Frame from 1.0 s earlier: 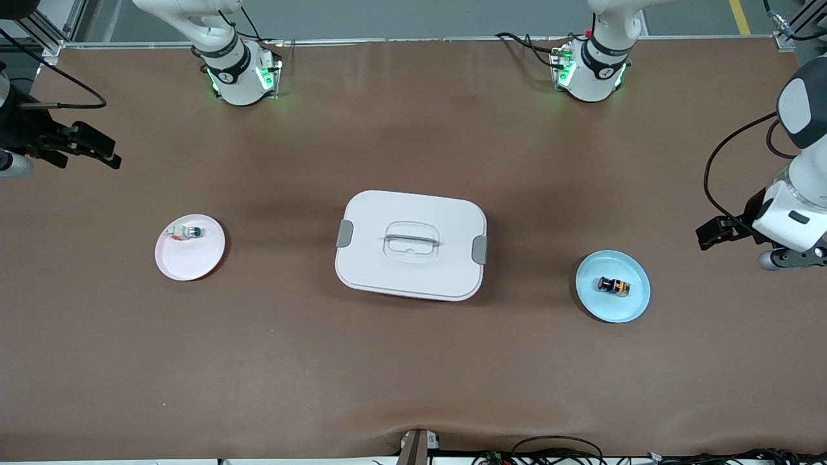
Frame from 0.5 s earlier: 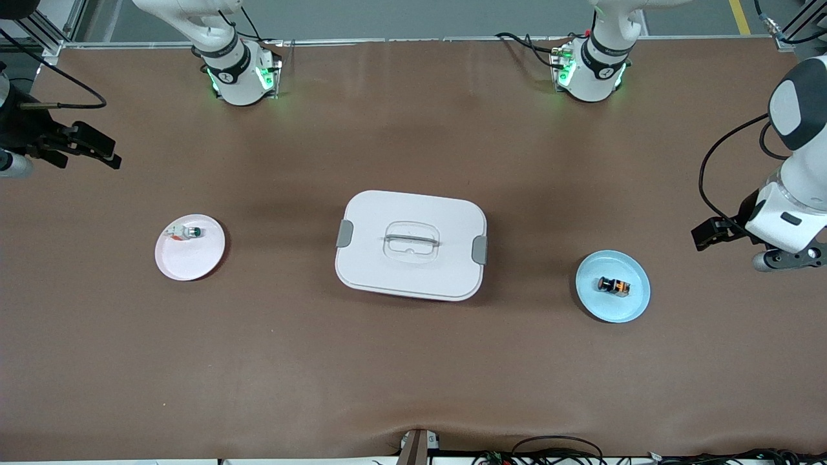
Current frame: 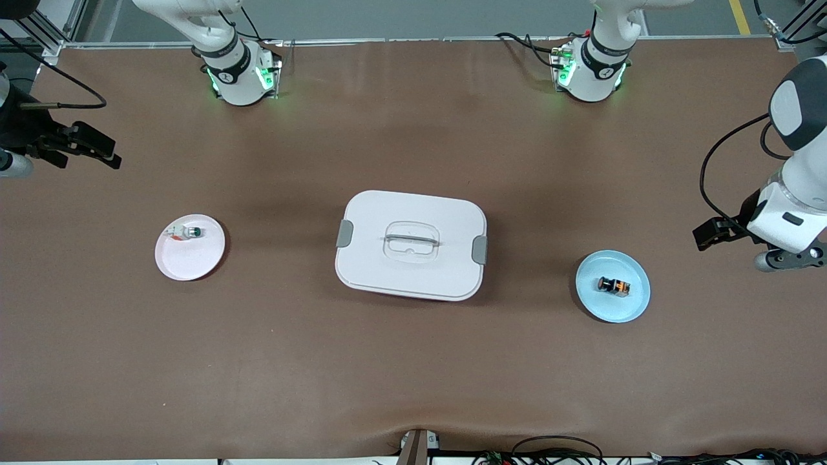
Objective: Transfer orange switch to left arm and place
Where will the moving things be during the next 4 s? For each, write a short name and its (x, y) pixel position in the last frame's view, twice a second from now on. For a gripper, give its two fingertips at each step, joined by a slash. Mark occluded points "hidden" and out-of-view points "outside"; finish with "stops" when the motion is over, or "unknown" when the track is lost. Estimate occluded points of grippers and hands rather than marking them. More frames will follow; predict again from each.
robot's left gripper: (701, 247)/(751, 240) (701, 246)/(751, 240) (704, 236)/(755, 230) (715, 210)/(767, 204) (718, 189)/(771, 183) (715, 183)/(768, 177) (721, 173)/(775, 168) stops

